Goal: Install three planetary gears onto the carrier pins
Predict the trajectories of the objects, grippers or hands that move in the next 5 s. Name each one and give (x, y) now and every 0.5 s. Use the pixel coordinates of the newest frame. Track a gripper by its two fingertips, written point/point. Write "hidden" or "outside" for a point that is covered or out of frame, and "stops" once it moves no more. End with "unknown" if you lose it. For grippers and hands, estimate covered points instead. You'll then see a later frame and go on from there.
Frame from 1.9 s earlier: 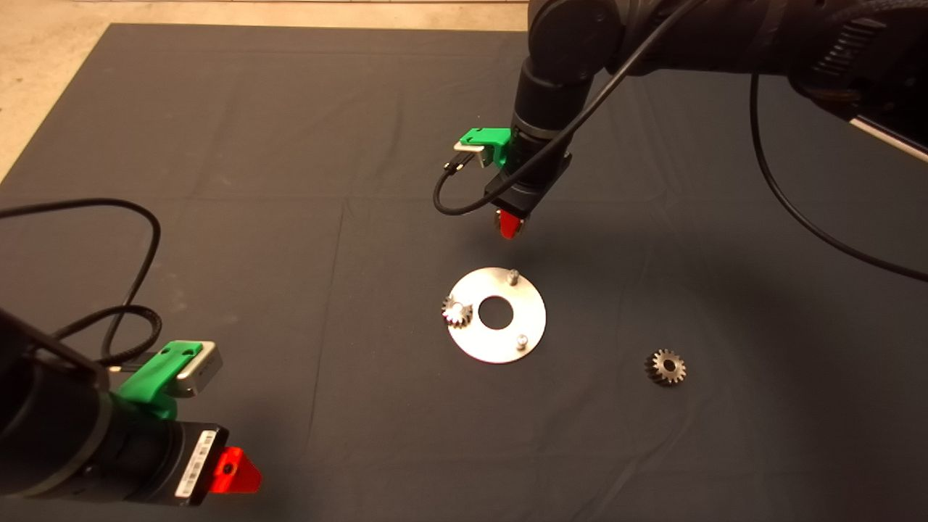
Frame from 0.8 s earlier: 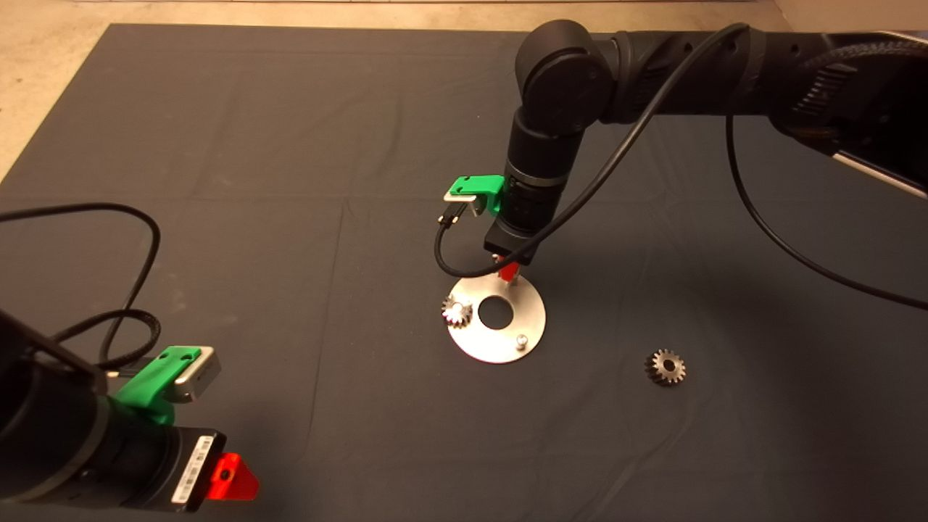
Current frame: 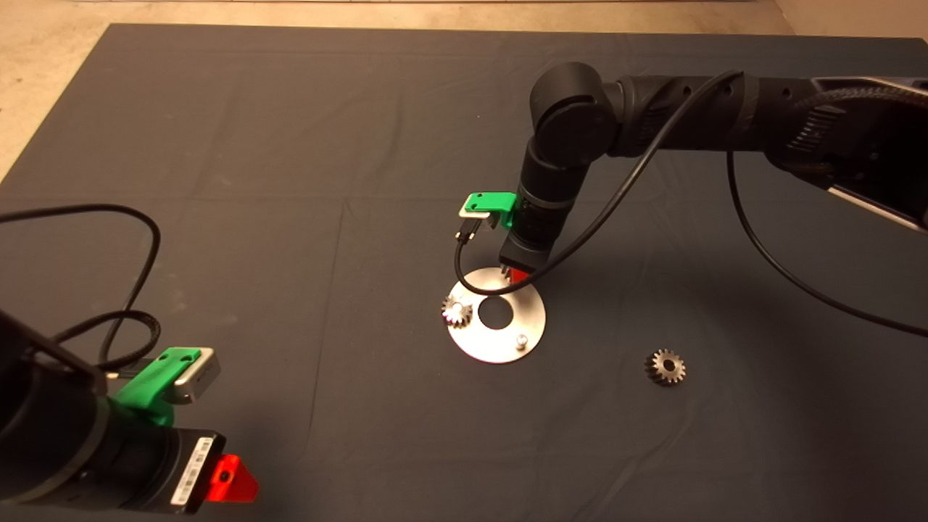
robot's left gripper: (151, 487)/(245, 485) (148, 488)/(243, 485) (148, 488)/(243, 485) (145, 496)/(241, 493) (144, 498)/(240, 495) (141, 499)/(238, 495) (136, 501)/(233, 496) stops

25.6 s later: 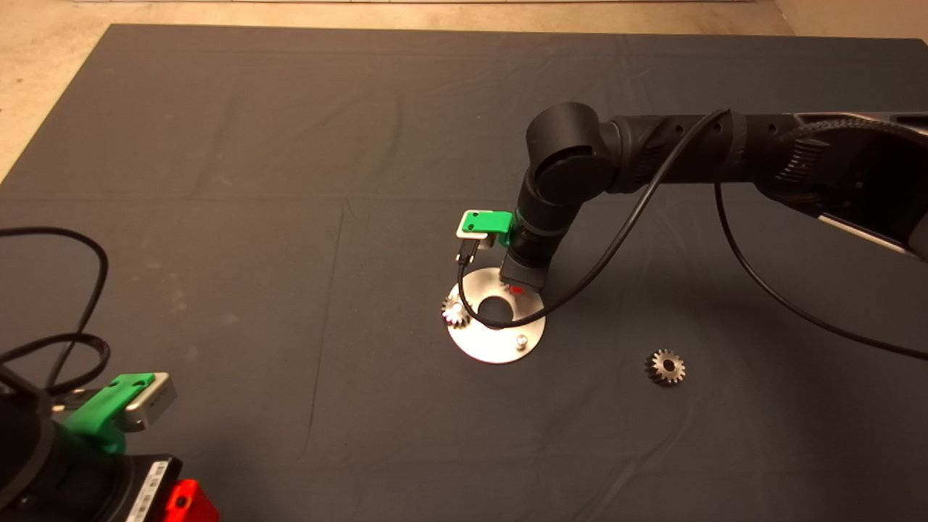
robot's left gripper: outside/(206, 517) outside/(206, 517) outside/(206, 517) outside/(206, 517) outside/(206, 517) outside/(205, 519) (121, 518)/outside outside stops
robot's right gripper: (516, 285)/(522, 265) (516, 284)/(522, 264) (515, 285)/(522, 264) (513, 288)/(522, 262) (539, 286)/(549, 253) (641, 342)/(648, 294) (678, 386)/(677, 325) (728, 397)/(731, 331) (760, 393)/(779, 335) (729, 431)/(750, 378) (700, 410)/(723, 357)

